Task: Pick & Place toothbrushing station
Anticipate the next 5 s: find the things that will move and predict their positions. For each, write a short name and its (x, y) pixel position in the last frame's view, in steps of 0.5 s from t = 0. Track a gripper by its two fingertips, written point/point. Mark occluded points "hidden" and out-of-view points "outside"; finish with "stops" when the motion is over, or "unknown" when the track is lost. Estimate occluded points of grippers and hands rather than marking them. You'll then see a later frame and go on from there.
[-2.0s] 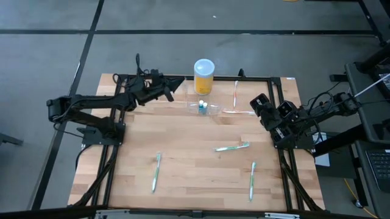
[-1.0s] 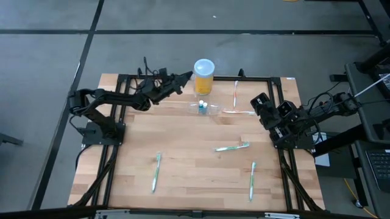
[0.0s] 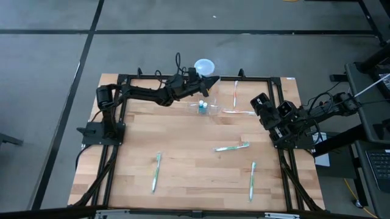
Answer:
pink and white toothbrush: (216, 91) (218, 90) (219, 90) (221, 90) (221, 93) (222, 98) stops
robot's left gripper: (219, 78)/(219, 78) (220, 79)/(220, 79) (220, 78)/(220, 78) (224, 77)/(224, 77) (226, 82)/(226, 82) (225, 81)/(227, 82) (219, 67)/(223, 71) (199, 65)/(204, 71) (175, 64)/(181, 71) (156, 67)/(162, 74) (158, 76)/(163, 84)
robot's right gripper: (260, 110)/(257, 105) (260, 110)/(257, 105) (259, 111)/(256, 106) (258, 112)/(255, 106) (259, 115)/(256, 110) (259, 114)/(256, 109) (252, 109)/(250, 105) (236, 103)/(238, 101) (233, 89)/(235, 88) (249, 67)/(252, 67) (238, 83)/(242, 83)

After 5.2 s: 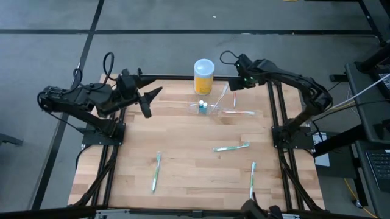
robot's left gripper: (157, 78)/(162, 86) (156, 81)/(161, 89) (156, 81)/(161, 89) (156, 81)/(161, 89) (156, 81)/(161, 90) (156, 81)/(161, 90) (155, 80)/(161, 88) (153, 79)/(158, 87) (150, 82)/(156, 90) stops
robot's right gripper: (239, 87)/(244, 86) (241, 99)/(245, 98) (236, 99)/(240, 99) (233, 100)/(237, 100) (234, 101)/(237, 101) (237, 100)/(237, 101) (241, 86)/(241, 86) (246, 85)/(246, 85) (244, 103)/(245, 103) (241, 108)/(247, 107) (239, 112)/(244, 111)

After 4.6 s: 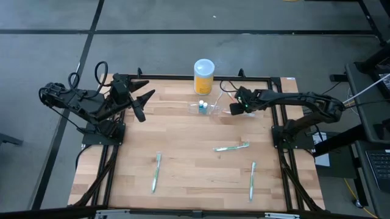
orange and white toothbrush: (235, 99) (235, 99) (235, 99) (235, 104) (236, 109) (230, 113) (228, 109) (227, 104) (225, 109) (223, 106) (222, 102)
robot's left gripper: (149, 82)/(155, 90) (149, 82)/(155, 90) (149, 81)/(155, 90) (149, 81)/(155, 89) (149, 82)/(155, 90) (150, 83)/(156, 91) (150, 86)/(155, 95) (148, 87)/(153, 96) stops
robot's right gripper: (239, 109)/(244, 109) (239, 112)/(244, 111) (240, 111)/(240, 111) (241, 111)/(241, 111) (250, 121)/(250, 121) (249, 126)/(249, 126) (244, 115)/(244, 115) (243, 111)/(243, 111) (242, 113)/(242, 113) (239, 108)/(239, 108) (236, 106)/(236, 106)

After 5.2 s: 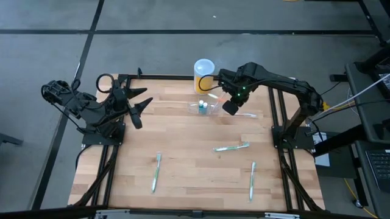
orange and white toothbrush: (221, 100) (223, 105) (224, 105) (227, 110) (226, 109) (225, 107) (224, 105) (222, 109) stops
robot's left gripper: (148, 89)/(153, 98) (147, 89)/(153, 98) (147, 89)/(153, 98) (147, 91)/(153, 100) (147, 92)/(152, 101) (145, 93)/(150, 102) (145, 93)/(150, 101) (145, 93)/(150, 102) (142, 90)/(148, 98) (137, 85)/(143, 93) (136, 84)/(142, 91)
robot's right gripper: (237, 105)/(237, 105) (237, 110)/(237, 110) (238, 110)/(238, 110) (240, 116)/(240, 116) (240, 116)/(240, 116) (236, 111)/(236, 111) (232, 108)/(233, 108) (231, 109)/(233, 108) (230, 118)/(232, 117) (229, 132)/(230, 132) (227, 133)/(227, 133)

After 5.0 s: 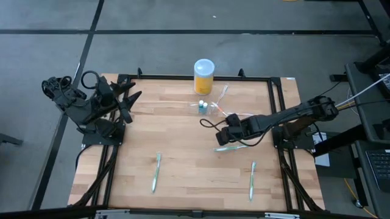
pink and white toothbrush: (241, 114) hidden hidden hidden (241, 114) (241, 114) (241, 114) (239, 114) (237, 113) (232, 108) (225, 100)
robot's right gripper: (227, 133)/(227, 133) (226, 120)/(226, 120) (226, 104)/(226, 104) (234, 94)/(234, 94) (254, 107)/(258, 107) (251, 115)/(256, 117) (255, 119)/(260, 121) (254, 116)/(259, 119) (255, 114)/(257, 116) (251, 112)/(252, 112) (242, 94)/(242, 94)

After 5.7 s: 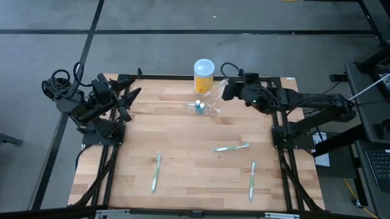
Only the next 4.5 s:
pink and white toothbrush: (214, 89) (217, 93) (218, 94) hidden hidden hidden hidden (216, 106) stops
robot's left gripper: (135, 80)/(141, 88) (137, 81)/(142, 89) (139, 83)/(143, 92) (140, 85)/(145, 93) (140, 85)/(145, 93) (140, 85)/(145, 94) (140, 85)/(145, 94) (143, 97)/(148, 105) (150, 104)/(156, 110) (149, 102)/(156, 108)
robot's right gripper: (229, 81)/(229, 81) (217, 87)/(217, 87) (217, 88)/(217, 88) (217, 88)/(217, 88) (217, 92)/(217, 92) (218, 100)/(219, 100) (220, 91)/(226, 91) (229, 123)/(233, 121) (249, 150)/(254, 150) (240, 147)/(246, 148)

